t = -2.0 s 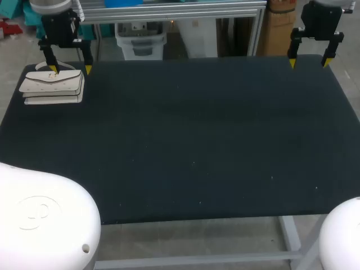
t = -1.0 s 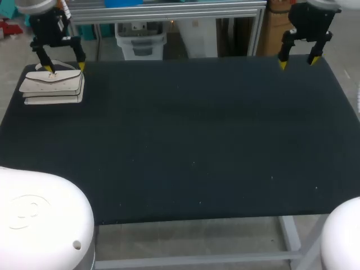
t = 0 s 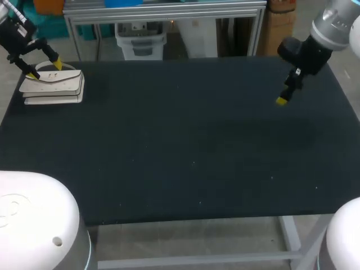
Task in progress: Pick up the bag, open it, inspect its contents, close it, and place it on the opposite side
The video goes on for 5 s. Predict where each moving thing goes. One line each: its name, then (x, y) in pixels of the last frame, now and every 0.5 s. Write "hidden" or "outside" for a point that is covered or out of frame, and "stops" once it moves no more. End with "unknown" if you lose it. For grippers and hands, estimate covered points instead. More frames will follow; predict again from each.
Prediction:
white handbag: (53, 86) (53, 86) (53, 86) (53, 86) (53, 86) (53, 86) (59, 85) (77, 94) (87, 104) stops
robot's left gripper: (47, 70) (43, 69) (28, 71) (20, 73) (16, 75) (23, 79) (30, 84) (48, 91) (58, 100) (55, 101) (60, 102)
robot's right gripper: (285, 91) (277, 94) (269, 108) (263, 120) (254, 121) stops

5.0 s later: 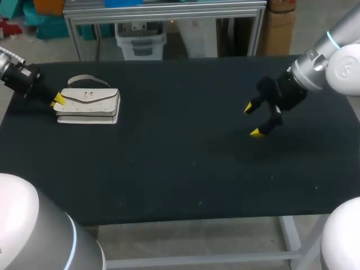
white handbag: (88, 104) (96, 109) (96, 109) (109, 112) (122, 116) (136, 121) (145, 124) (154, 125) (164, 125) (172, 126) (174, 128)
robot's left gripper: (60, 102) (68, 104) (68, 104) (77, 108) (94, 110) (112, 120) (121, 124) (123, 125) (140, 128) (145, 132) (147, 131)

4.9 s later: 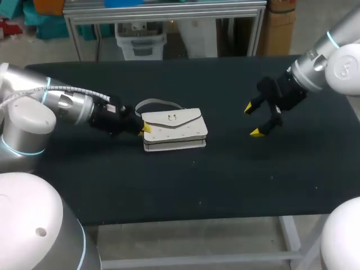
robot's left gripper: (146, 130) (148, 130) (139, 128) (127, 124) (124, 118) (125, 117) (123, 109) (128, 108) (126, 108) (126, 110) (126, 114)
robot's right gripper: (252, 121) (252, 121) (252, 121) (247, 115) (237, 117) (231, 117) (214, 120) (208, 127) (207, 132) (204, 136) (203, 134)

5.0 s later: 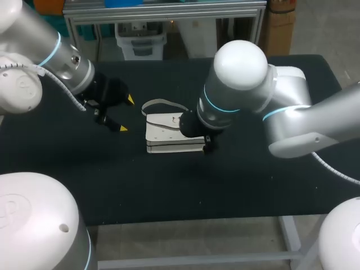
robot's left gripper: (126, 114) (129, 116) (132, 118) (134, 117) (134, 117) (134, 117) (136, 116) (139, 118) (145, 119) (153, 125) (159, 126)
robot's right gripper: (203, 134) (201, 133) (200, 132) (199, 132) (198, 135) (198, 135) (196, 137) (194, 139) stops

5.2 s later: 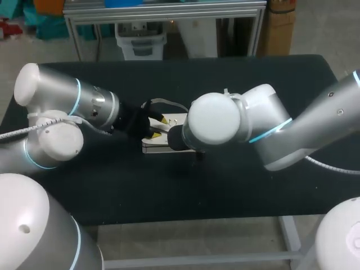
white handbag: (173, 130) (173, 130) (172, 129) (171, 128) (171, 128) (171, 128) (171, 128) (171, 128) (171, 127) (170, 123) (168, 117)
robot's left gripper: (161, 127) (163, 126) (162, 121) (155, 108) (156, 110) (161, 116) (161, 113) (161, 109) (161, 107) (163, 99) (160, 92)
robot's right gripper: (194, 139) (193, 138) (193, 138) (192, 138) (193, 138) (193, 138) (193, 138) (193, 138) (193, 138) (192, 135) (195, 129)

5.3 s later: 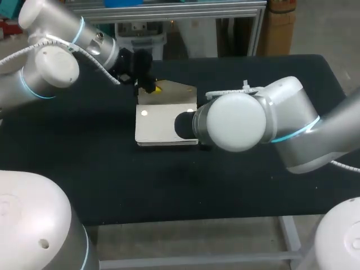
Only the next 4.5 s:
white handbag: (167, 114) (168, 111) (168, 109) (170, 108) (174, 109) (175, 109) (175, 110) (175, 109) (173, 107) (173, 106)
robot's left gripper: (158, 88) (155, 82) (154, 81) (158, 77) (161, 79) (162, 79) (163, 79) (162, 79) stops
robot's right gripper: (201, 124) (205, 120) (207, 117) (208, 112) (206, 104) (200, 97) (194, 94) (188, 97) (186, 102) (187, 108)

